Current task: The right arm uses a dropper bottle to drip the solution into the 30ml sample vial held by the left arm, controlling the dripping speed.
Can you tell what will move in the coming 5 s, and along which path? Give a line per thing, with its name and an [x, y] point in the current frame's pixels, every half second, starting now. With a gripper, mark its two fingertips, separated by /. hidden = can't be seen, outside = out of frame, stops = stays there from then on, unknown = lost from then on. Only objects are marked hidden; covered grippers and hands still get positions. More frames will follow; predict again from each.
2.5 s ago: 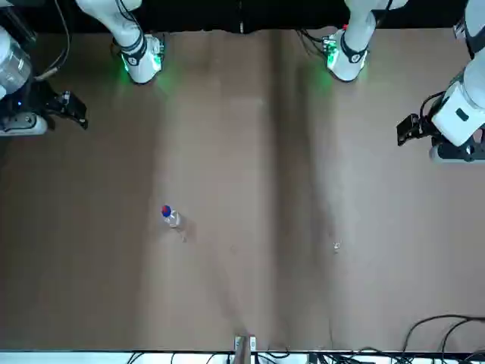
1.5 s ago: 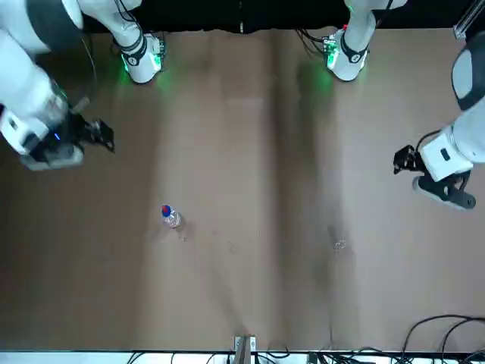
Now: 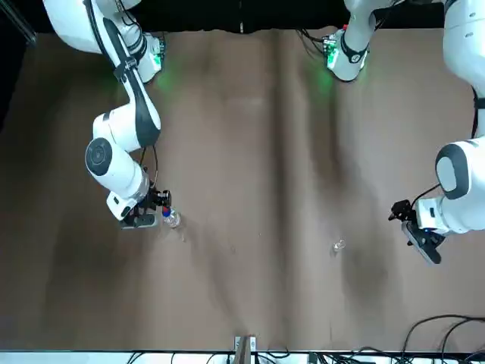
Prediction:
right gripper: [389, 219]/[408, 244] [380, 218]/[396, 246] [371, 218]/[380, 249] [358, 226]/[365, 257] [346, 232]/[353, 262] [340, 232]/[345, 262] [336, 234]/[340, 259] [334, 237]/[337, 255] [334, 240]/[336, 253] stops

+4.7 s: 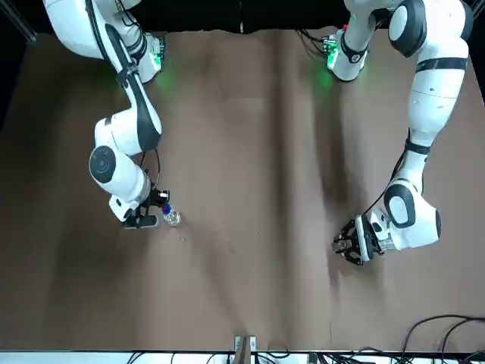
dropper with red bulb: [169, 213] [167, 211] [164, 207] [160, 203] [157, 199] [162, 194] [173, 186] [184, 180] [194, 174] [205, 167] [210, 169]
small clear glass vial: [337, 246] [336, 246] [326, 245] [315, 243] [297, 232] [272, 219] [253, 205] [245, 198] [236, 190] [230, 184] [230, 184]
left gripper: [166, 206]/[163, 209] [163, 203]/[160, 206] [160, 200]/[157, 203] [156, 196]/[153, 199] [153, 192]/[150, 195] [158, 187]/[155, 190] [169, 180]/[167, 183] [179, 173]/[177, 177] [188, 167]/[187, 171] [199, 161]/[197, 165] [204, 163]/[203, 166]
right gripper: [333, 241]/[336, 253] [333, 241]/[335, 253] [321, 240]/[323, 251] [309, 238]/[309, 250] [291, 227]/[292, 239] [269, 214]/[270, 226] [250, 200]/[254, 211] [242, 193]/[245, 204] [233, 186]/[237, 196] [227, 180]/[230, 190] [227, 180]/[230, 190]

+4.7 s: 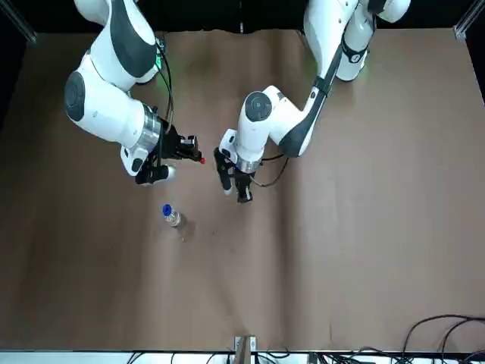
dropper with red bulb: [208, 165] [211, 171] [218, 175] [221, 178] [222, 180] [223, 182] [224, 183] [224, 183] [224, 184] [223, 184] [219, 184]
left gripper: [202, 158]/[201, 162] [205, 165]/[203, 169] [213, 169]/[210, 173] [216, 172]/[213, 175] [217, 174]/[215, 177] [218, 176]/[216, 179] [219, 177]/[216, 180] [219, 178]/[217, 181] [219, 178]/[217, 181] [218, 178]/[215, 182] [213, 178]/[211, 182]

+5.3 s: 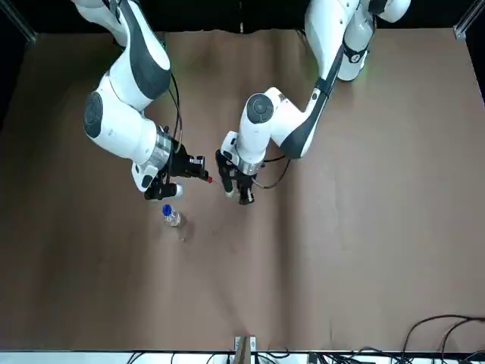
dropper with red bulb: [216, 183] [207, 188] [183, 198] [166, 202] [157, 204] [158, 205] [159, 206] [160, 207] stops
small clear glass vial: [231, 187] [245, 201] [273, 215] [298, 227] [315, 236] [321, 240] [323, 241] [324, 243] stops
left gripper: [210, 177]/[208, 181] [201, 182]/[199, 186] [180, 190]/[177, 194] [163, 194]/[160, 197] [153, 197]/[150, 200] [154, 197]/[151, 201] [156, 199]/[153, 202] [157, 201]/[154, 204] stops
right gripper: [228, 182]/[232, 193] [242, 195]/[245, 207] [270, 210]/[273, 222] [295, 222]/[296, 234] [311, 231]/[312, 243] [318, 234]/[318, 246] [320, 235]/[321, 247] [322, 231]/[323, 251] [327, 228]/[329, 257] [335, 231]/[340, 261] [344, 225]/[353, 254]

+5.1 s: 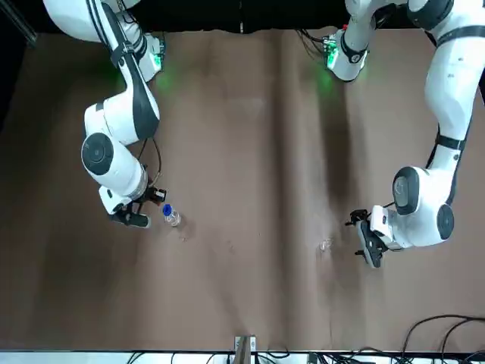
left gripper: [160, 203]/[157, 206] [161, 203]/[158, 207] [161, 204]/[158, 207] [162, 204]/[159, 207] [164, 204]/[160, 207] [166, 205]/[161, 209] [167, 204]/[159, 211] [146, 189]/[139, 195] [116, 163]/[112, 168] [104, 144]/[101, 150] [92, 126]/[89, 131]
right gripper: [346, 224]/[355, 253] [350, 197]/[359, 220] [354, 170]/[363, 187] [359, 145]/[367, 155] [373, 146]/[378, 153] [389, 142]/[391, 146] [400, 128]/[402, 132] [394, 137]/[397, 142] [391, 145]/[393, 150] stops

